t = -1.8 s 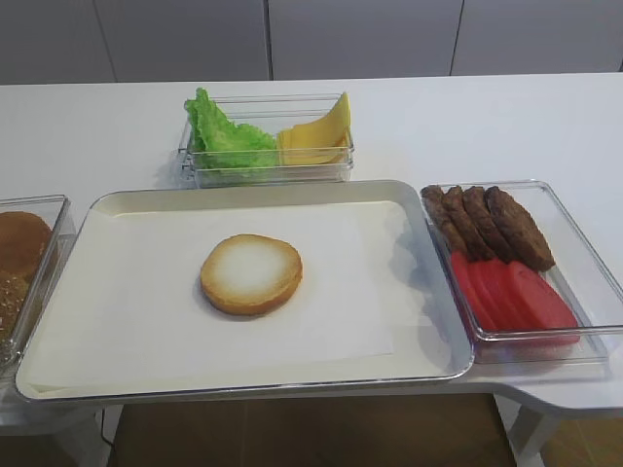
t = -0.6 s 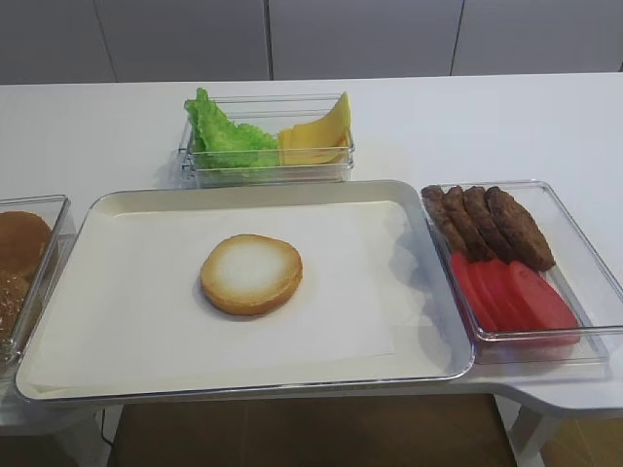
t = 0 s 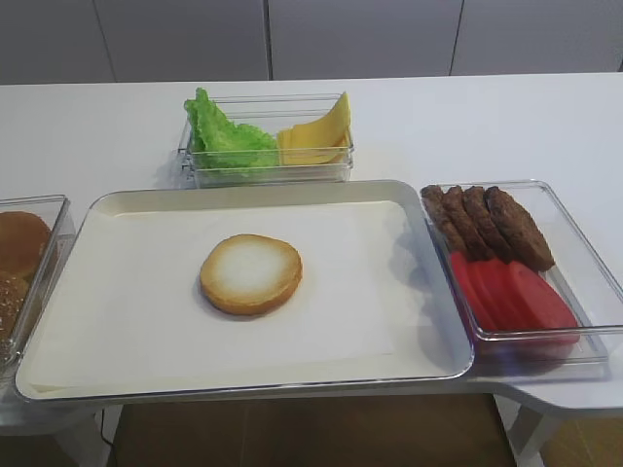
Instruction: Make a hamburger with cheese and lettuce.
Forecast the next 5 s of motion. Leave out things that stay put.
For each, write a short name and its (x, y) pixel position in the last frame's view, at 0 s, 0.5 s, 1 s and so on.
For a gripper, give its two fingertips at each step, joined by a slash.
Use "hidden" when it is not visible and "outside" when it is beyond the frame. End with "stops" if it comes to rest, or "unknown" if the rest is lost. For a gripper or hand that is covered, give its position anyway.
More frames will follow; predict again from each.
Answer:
robot's right gripper: outside outside outside outside/(294, 14) (198, 62)/(230, 72) (186, 86)/(217, 97) (189, 107)/(219, 116) (190, 108)/(219, 117) (199, 108)/(211, 112) (199, 97)/(208, 100) (197, 100)/(204, 102)

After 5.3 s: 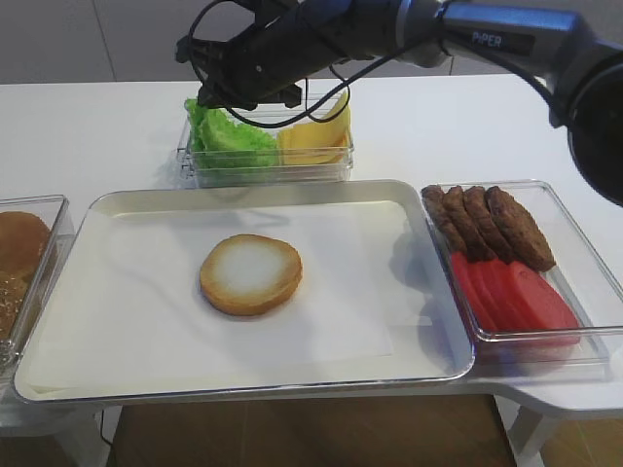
green lettuce leaf: (233, 136) (227, 132) (208, 113) (213, 82) (218, 51) (276, 91) (317, 195) (313, 222) (283, 242) (267, 250) (261, 254)
robot's right gripper: (199, 100)/(200, 101) (199, 92)/(199, 92) (195, 59)/(195, 59) outside outside (255, 23)/(255, 23) (299, 139)/(299, 139) (298, 177)/(298, 177) (255, 186)/(255, 186) (229, 217)/(229, 217) (224, 219)/(230, 220)

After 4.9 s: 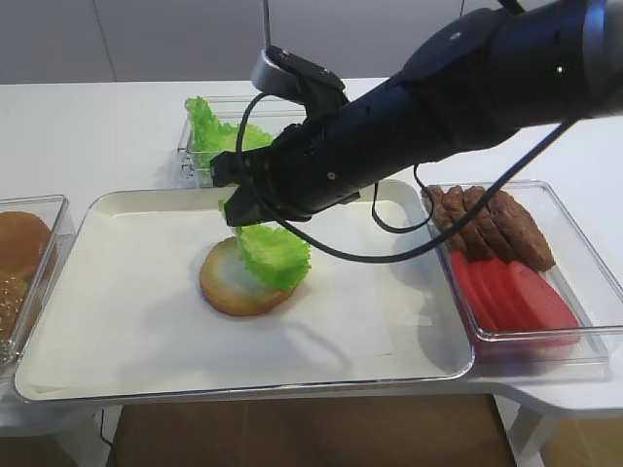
green lettuce leaf: (267, 250) (247, 263) stops
robot's right gripper: (228, 217)/(229, 217) (209, 219)/(240, 222) (264, 171)/(295, 182) (509, 179)/(546, 181) outside outside outside outside outside outside outside

